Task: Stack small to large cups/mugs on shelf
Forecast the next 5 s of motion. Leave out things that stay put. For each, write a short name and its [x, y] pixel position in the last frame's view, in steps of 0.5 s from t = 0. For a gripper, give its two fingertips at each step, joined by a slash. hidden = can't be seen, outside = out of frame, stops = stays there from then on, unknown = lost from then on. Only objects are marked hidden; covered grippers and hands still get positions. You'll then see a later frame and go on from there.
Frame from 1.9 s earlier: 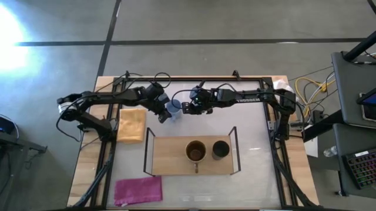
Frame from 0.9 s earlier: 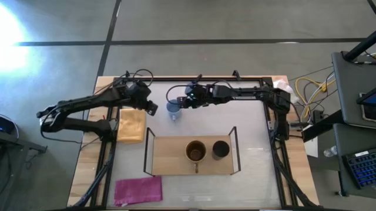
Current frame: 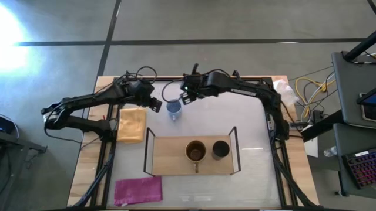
light blue mug: [174, 110] [174, 110] [174, 110] [174, 110] [175, 110] [175, 111] [175, 111] [176, 118] [175, 128] [172, 137] [172, 141]
robot's left gripper: [156, 101]/[158, 102] [163, 97]/[165, 99] [165, 101]/[168, 102] [168, 102]/[170, 103] [171, 101]/[173, 102] [169, 104]/[172, 106] [171, 104]/[171, 104] [174, 108]/[174, 108] [169, 121]/[169, 121] [164, 136]/[164, 136] [163, 133]/[163, 133]
robot's right gripper: [192, 95]/[197, 92] [212, 96]/[218, 94] [227, 101]/[233, 101] [226, 102]/[231, 102] [226, 102]/[231, 102] [226, 102]/[231, 102] [226, 103]/[231, 102] [229, 109]/[234, 108] [238, 114]/[243, 113] [246, 113]/[250, 111] [252, 111]/[256, 109]

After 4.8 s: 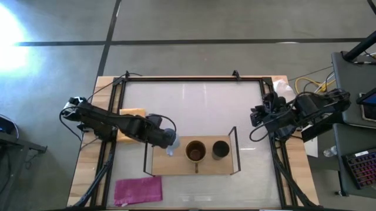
light blue mug: [171, 142] [170, 147] [170, 153] [170, 155] stops
robot's left gripper: [163, 134]/[163, 134] [163, 139]/[163, 139] [163, 147]/[163, 147] [162, 150]/[162, 150] [163, 151]/[163, 151] [164, 152]/[164, 152] [165, 151]/[165, 151] [165, 151]/[165, 151] [165, 151]/[169, 152] [165, 145]/[169, 146] [185, 132]/[188, 136]
robot's right gripper: [251, 109]/[255, 107] [248, 117]/[252, 116] [247, 114]/[250, 112] [247, 114]/[250, 113] [247, 115]/[250, 113] [247, 115]/[249, 113] [245, 117]/[248, 115] [244, 117]/[248, 116] [244, 117]/[248, 115] [244, 118]/[248, 116] [245, 111]/[247, 108]

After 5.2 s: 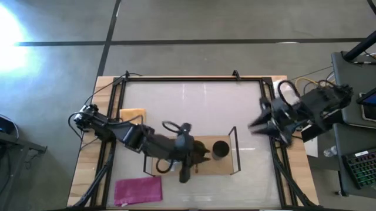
robot's left gripper: [204, 145]/[205, 151] [191, 123]/[189, 128] [163, 112]/[161, 116] [157, 114]/[155, 117] [157, 110]/[156, 113] [160, 116]/[160, 118] [161, 121]/[161, 122] stops
robot's right gripper: [250, 129]/[248, 125] [265, 127]/[261, 123] [280, 125]/[276, 121] [277, 135]/[274, 130] [259, 137]/[257, 133] [247, 145]/[245, 142] [243, 148]/[241, 145] stops

